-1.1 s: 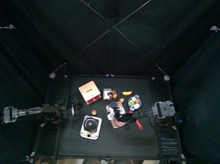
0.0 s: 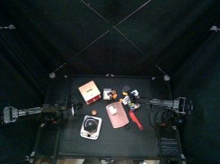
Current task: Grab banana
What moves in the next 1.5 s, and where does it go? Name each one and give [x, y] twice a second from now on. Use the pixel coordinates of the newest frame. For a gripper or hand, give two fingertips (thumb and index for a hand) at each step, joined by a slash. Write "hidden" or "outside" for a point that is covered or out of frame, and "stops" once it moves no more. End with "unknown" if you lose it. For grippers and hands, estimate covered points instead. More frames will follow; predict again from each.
right gripper: [125, 100]/[132, 94] [128, 97]/[133, 90] [127, 97]/[130, 89] [126, 96]/[129, 89]
human hand: outside [148, 163]/[150, 160] [145, 162]/[147, 157] [143, 162]/[145, 156]

